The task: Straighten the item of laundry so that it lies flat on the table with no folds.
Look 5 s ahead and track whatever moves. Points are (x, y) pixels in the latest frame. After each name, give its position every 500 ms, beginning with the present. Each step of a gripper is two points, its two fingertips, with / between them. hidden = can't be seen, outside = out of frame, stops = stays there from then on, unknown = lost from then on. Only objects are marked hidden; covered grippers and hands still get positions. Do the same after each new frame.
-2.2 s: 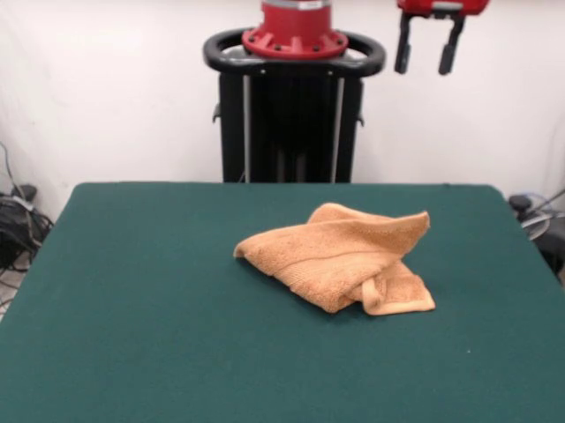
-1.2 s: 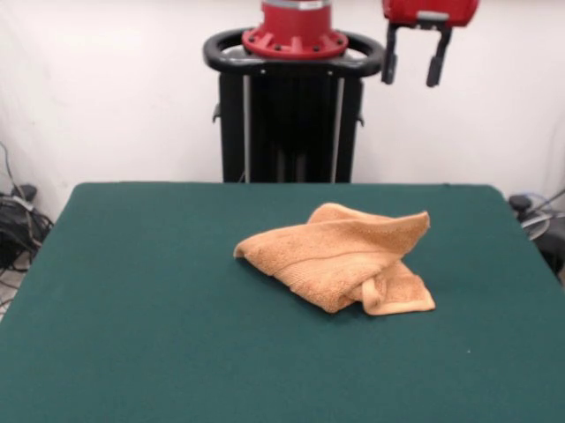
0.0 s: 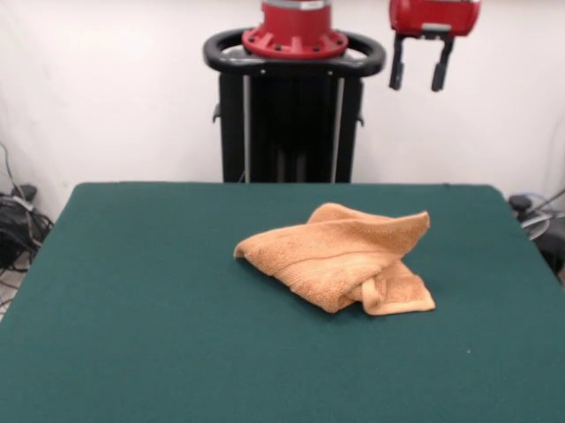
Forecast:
robot gripper: (395, 89)/(436, 91) (395, 90)/(436, 92) (394, 91)/(436, 93) (391, 94)/(433, 96) (383, 101)/(424, 103) (382, 104)/(422, 106) (382, 108)/(423, 109) (389, 107)/(429, 108) (390, 100)/(430, 102) (383, 106)/(424, 108) (385, 130)/(430, 130)

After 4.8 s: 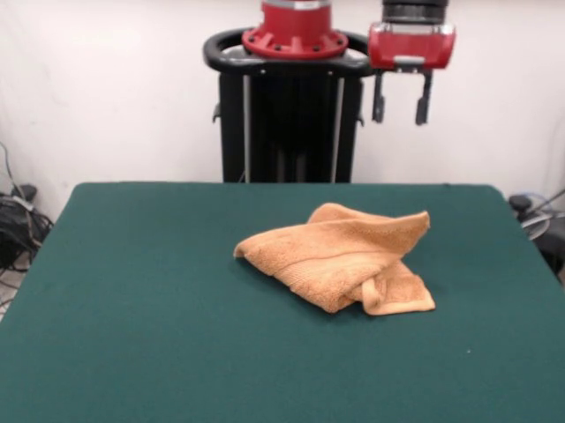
robot gripper: (377, 122)/(421, 123) (396, 142)/(442, 141) (412, 151)/(453, 153) (412, 151)/(450, 155) (403, 163)/(440, 165) (391, 178)/(428, 179) (387, 191)/(425, 192) (393, 206)/(433, 204) (406, 216)/(446, 213) (415, 218)/(455, 216) (421, 219)/(462, 217)

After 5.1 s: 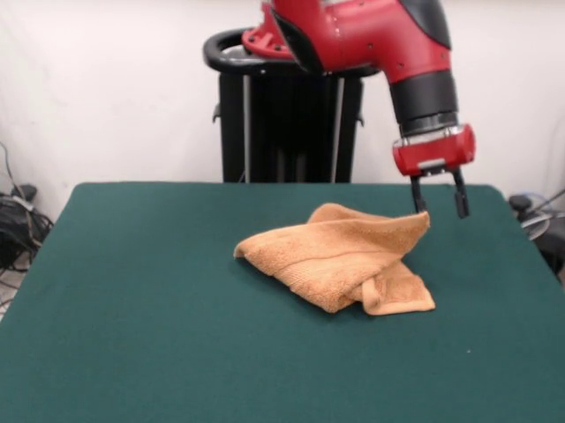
robot gripper: (422, 219)/(463, 217) (410, 216)/(453, 213) (392, 215)/(434, 212) (385, 214)/(426, 213) (382, 213)/(422, 213) (378, 215)/(417, 215) (363, 216)/(400, 218) (361, 186)/(396, 193) (357, 189)/(392, 197) (374, 214)/(409, 216) (397, 216)/(432, 216)

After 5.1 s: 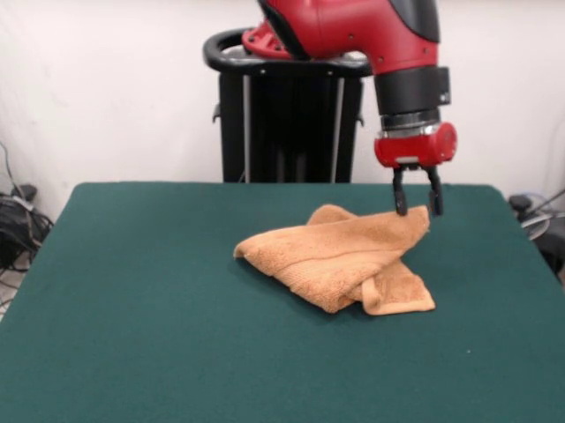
robot gripper: (402, 215)/(437, 215) (404, 210)/(439, 210) (406, 210)/(440, 210) (408, 210)/(441, 211) (408, 208)/(440, 210) (400, 206)/(432, 209) (395, 206)/(428, 209) (391, 210)/(424, 212) (386, 214)/(418, 215) (398, 215)/(431, 216) (408, 214)/(443, 216)

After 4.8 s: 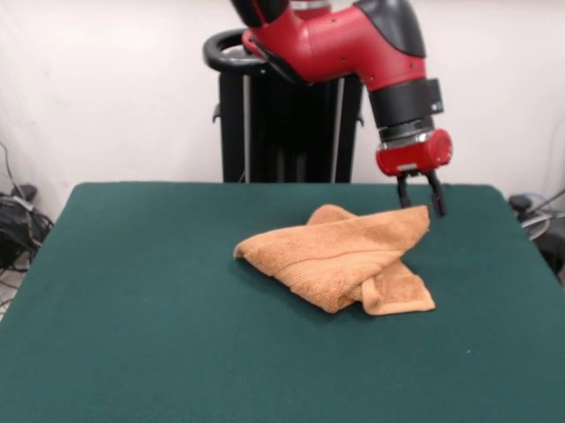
robot gripper: (407, 214)/(441, 216) (410, 214)/(444, 216) (415, 214)/(450, 214) (412, 213)/(448, 211) (399, 212)/(434, 211) (394, 214)/(430, 213) (385, 218)/(421, 217) (379, 221)/(414, 219) (393, 224)/(428, 222) (410, 220)/(445, 219) (416, 219)/(451, 217)

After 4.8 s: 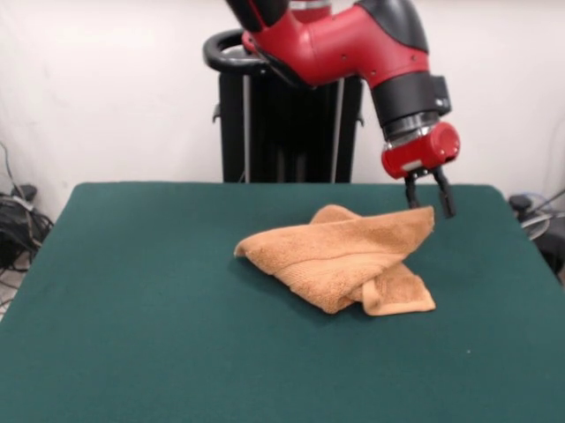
robot gripper: (416, 219)/(450, 217) (417, 219)/(451, 217) (425, 217)/(460, 215) (412, 222)/(448, 221) (402, 227)/(437, 226) (397, 230)/(432, 229) (394, 232)/(429, 230) (396, 231)/(430, 228) (403, 229)/(437, 226) (412, 221)/(445, 217) (417, 210)/(451, 204)

